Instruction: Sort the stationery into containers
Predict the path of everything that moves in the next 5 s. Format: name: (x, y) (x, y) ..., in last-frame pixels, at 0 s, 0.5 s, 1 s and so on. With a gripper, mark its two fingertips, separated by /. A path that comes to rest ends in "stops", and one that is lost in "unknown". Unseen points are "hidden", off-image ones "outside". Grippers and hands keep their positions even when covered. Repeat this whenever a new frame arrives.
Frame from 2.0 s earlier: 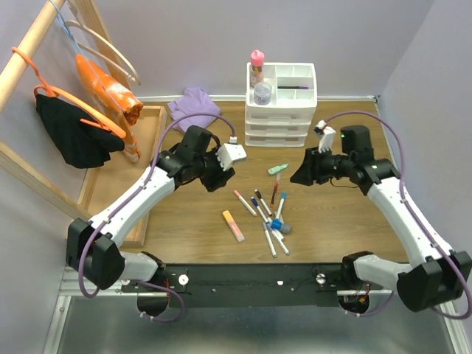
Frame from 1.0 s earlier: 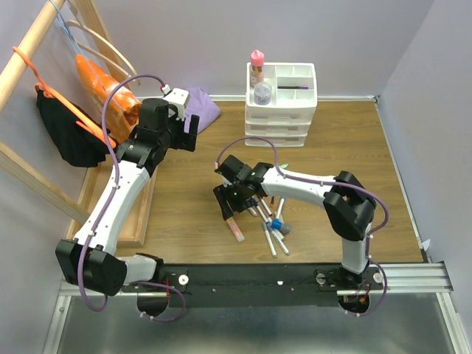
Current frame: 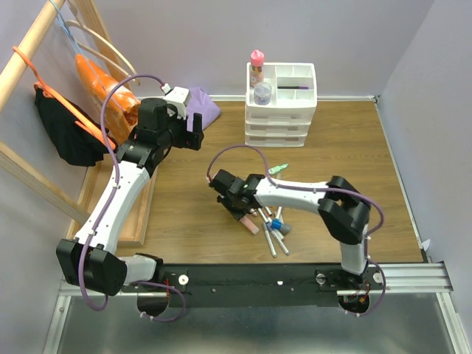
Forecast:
orange highlighter: (246, 221) hidden hidden hidden hidden (294, 88) stops
robot's left gripper: (178, 128)/(202, 134) (206, 130)/(226, 144) (209, 137)/(227, 153) (209, 137)/(226, 153) (209, 136)/(226, 153) (209, 135)/(227, 151) (206, 137)/(224, 153) (201, 156)/(221, 167) (201, 158)/(221, 171) stops
robot's right gripper: (237, 214)/(240, 211) (272, 93)/(277, 91) (289, 50)/(293, 47) (286, 57)/(289, 53) (284, 73)/(288, 69) (285, 79)/(293, 70) (290, 90)/(302, 81) (277, 186)/(281, 176) (273, 212)/(274, 202) (275, 177)/(283, 173) (277, 166)/(286, 162)

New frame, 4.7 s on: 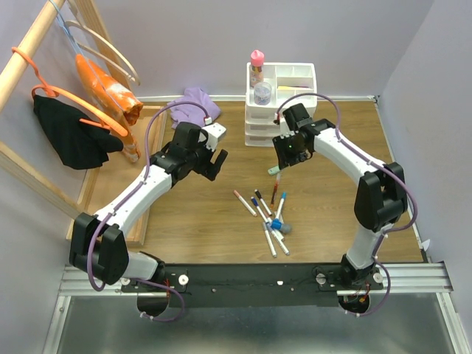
robot's right gripper: (280, 168)/(289, 165) (276, 164)/(283, 159) (280, 172)/(279, 164) (276, 172)/(275, 164) (275, 171)/(274, 165) (276, 167)/(275, 160) (282, 167)/(281, 158) (276, 165)/(275, 157) (274, 166)/(274, 158) (275, 169)/(274, 164) (268, 109)/(271, 104)

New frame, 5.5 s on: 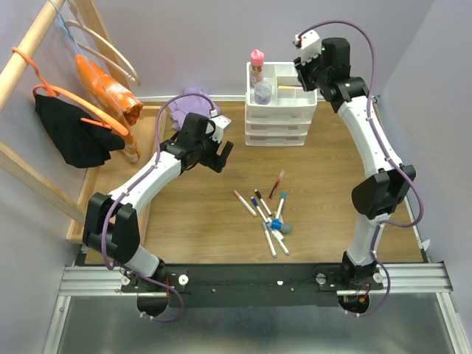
robot's left gripper: (205, 152)/(225, 163) (206, 151)/(225, 163) (206, 154)/(225, 166) (207, 153)/(226, 165) (201, 156)/(221, 168) (199, 160)/(219, 173) stops
robot's right gripper: (297, 77)/(302, 74) (302, 85)/(307, 82) (299, 90)/(304, 88) (300, 84)/(309, 80) (274, 168)/(275, 163) (269, 197)/(269, 196) (276, 207)/(276, 207) (285, 212)/(285, 211) (272, 203)/(278, 195) (268, 204)/(276, 199) (271, 210)/(279, 206)

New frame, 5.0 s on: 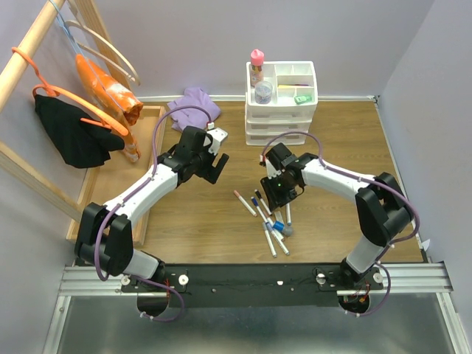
small pale grey eraser: (279, 218) (279, 218) (281, 214) (288, 102) (300, 92) (301, 92) (301, 92) hidden hidden hidden hidden
robot's right gripper: (271, 210)/(279, 206) (275, 217)/(283, 214) (279, 208)/(279, 208) (290, 95)/(290, 95) (307, 80)/(307, 80) (306, 84)/(313, 83) (313, 74)/(321, 73) (296, 107)/(307, 104) (299, 103)/(306, 100) (303, 86)/(310, 83) (301, 87)/(308, 85)

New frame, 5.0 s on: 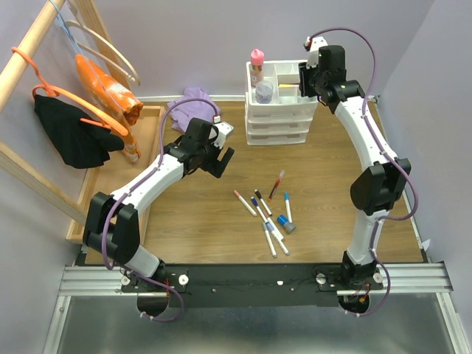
robot's right gripper: (301, 87)/(308, 85) (301, 78)/(307, 77) (294, 90)/(303, 85) (292, 105)/(299, 97) (297, 102)/(304, 95) (297, 102)/(303, 95) (299, 98)/(301, 95) (299, 83)/(301, 81) (296, 83)/(298, 81) (294, 85)/(302, 81) (294, 75)/(305, 72)

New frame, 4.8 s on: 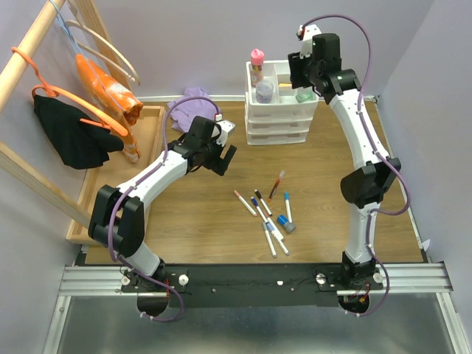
robot's right gripper: (291, 79)/(306, 74) (294, 81)/(304, 80) (298, 80)/(308, 80) (302, 82)/(306, 82) (307, 82)/(311, 82) (309, 87)/(313, 87) (309, 90)/(312, 89) (306, 94)/(314, 93) (305, 94)/(316, 93) (305, 99)/(317, 97) (297, 105)/(297, 105)

